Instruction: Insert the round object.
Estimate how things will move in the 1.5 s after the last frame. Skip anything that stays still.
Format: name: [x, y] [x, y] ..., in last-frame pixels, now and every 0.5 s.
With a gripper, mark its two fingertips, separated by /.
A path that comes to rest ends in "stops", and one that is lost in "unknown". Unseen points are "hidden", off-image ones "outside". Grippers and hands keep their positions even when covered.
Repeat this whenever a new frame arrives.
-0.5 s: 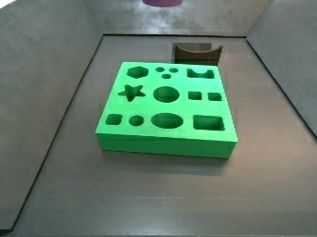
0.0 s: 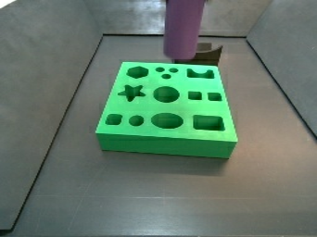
purple cylinder: [183, 26] [177, 50] [172, 63] [169, 69]
robot gripper: [166, 4]/[206, 4] [161, 38]/[196, 40] [157, 54]/[190, 57] [153, 60]/[187, 62]

